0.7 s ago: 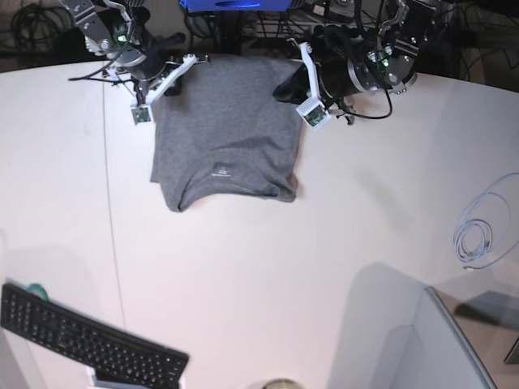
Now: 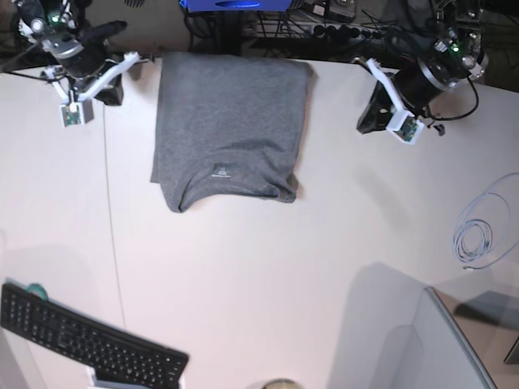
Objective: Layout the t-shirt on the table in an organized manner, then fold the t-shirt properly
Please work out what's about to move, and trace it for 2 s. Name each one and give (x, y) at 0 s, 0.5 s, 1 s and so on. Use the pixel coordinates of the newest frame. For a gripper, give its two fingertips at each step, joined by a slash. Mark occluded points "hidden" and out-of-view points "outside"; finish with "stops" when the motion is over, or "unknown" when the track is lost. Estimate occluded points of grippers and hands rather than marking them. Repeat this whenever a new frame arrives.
robot's left gripper: (360, 127)/(360, 127) (365, 29)/(365, 28) outside outside outside
robot's right gripper: (116, 108)/(116, 108) (110, 5)/(109, 5) outside (96, 8)/(96, 8) (101, 10)/(101, 10)

